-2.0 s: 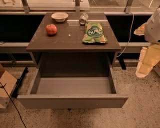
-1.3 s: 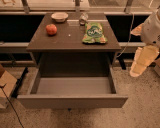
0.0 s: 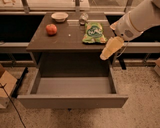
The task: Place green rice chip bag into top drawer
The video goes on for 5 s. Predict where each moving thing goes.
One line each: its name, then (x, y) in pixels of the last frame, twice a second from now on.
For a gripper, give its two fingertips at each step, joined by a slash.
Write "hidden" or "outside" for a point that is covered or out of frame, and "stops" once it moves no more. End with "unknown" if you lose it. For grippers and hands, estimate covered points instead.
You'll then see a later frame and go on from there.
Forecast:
robot gripper: (103, 58)/(111, 26) (98, 54)/(106, 26) (93, 52)/(102, 26) (87, 48)/(98, 26) (85, 44)/(95, 26) (85, 40)/(94, 26) (84, 37)/(93, 27) (85, 36)/(91, 29) (87, 35)/(90, 32) stops

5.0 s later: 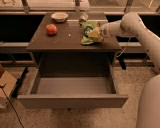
robot gripper: (88, 35)/(90, 32) (88, 35)/(90, 32) (88, 35)/(90, 32) (88, 35)/(90, 32) (88, 35)/(90, 32) (88, 35)/(90, 32) (86, 36)/(91, 30) (85, 38)/(93, 27) (85, 40)/(94, 26) (86, 41)/(94, 28) (88, 42)/(94, 32)

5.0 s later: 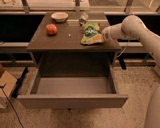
green rice chip bag: (92, 33) (92, 33) (92, 33) (91, 30) (88, 25) (84, 24) (82, 26) (83, 36) (84, 45) (84, 56) (87, 65)
robot gripper: (88, 42)/(94, 32) (89, 41)/(93, 34) (90, 40)/(92, 36) (90, 37)/(92, 33) (87, 32)/(89, 29) (84, 31)/(86, 27) (82, 34)/(85, 29) (84, 43)/(86, 38) (85, 52)/(87, 46) (87, 63)/(88, 57) (89, 73)/(91, 66)

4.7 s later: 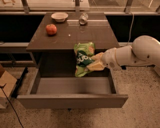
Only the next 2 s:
green rice chip bag: (85, 59) (88, 68) (91, 75) (94, 79) (94, 80)
robot gripper: (88, 67)/(89, 60) (90, 75)/(91, 69) (92, 82)/(94, 76) (94, 85)/(96, 80) (94, 85)/(96, 80)

